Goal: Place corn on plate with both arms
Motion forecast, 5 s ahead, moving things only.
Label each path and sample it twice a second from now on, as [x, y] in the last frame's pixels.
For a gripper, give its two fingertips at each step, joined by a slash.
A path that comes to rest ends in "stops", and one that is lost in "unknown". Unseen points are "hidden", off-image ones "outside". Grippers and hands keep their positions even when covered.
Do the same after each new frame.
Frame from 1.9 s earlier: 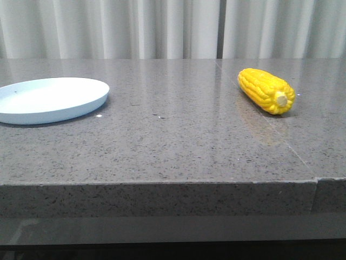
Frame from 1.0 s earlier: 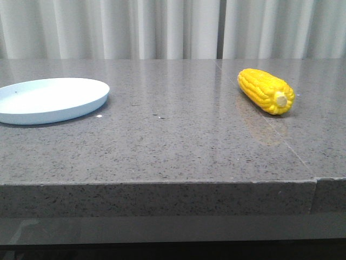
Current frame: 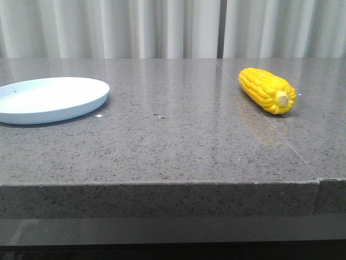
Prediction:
light blue plate: [47, 101] [47, 101] [47, 101] [47, 101] [47, 101] [47, 101] [47, 101] [55, 96] [112, 76] [148, 105] [149, 106]
robot's left gripper: outside outside outside outside outside outside outside outside [68, 54]/[68, 53] [96, 91]/[101, 90] [23, 17]/[47, 15]

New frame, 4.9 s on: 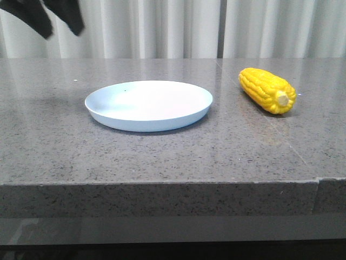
yellow corn cob: [267, 91] [267, 91] [267, 91] [267, 91] [267, 91] [267, 91] [266, 85] [234, 66] [179, 61] [156, 83] [142, 95]
robot's left gripper: [52, 28]/[75, 25] outside outside outside stops
robot's right gripper: outside outside outside outside outside [248, 57]/[284, 66] [246, 82]/[269, 87] [227, 39]/[249, 49] [147, 61]/[171, 73] [141, 71]/[176, 87] [174, 5]/[201, 19]

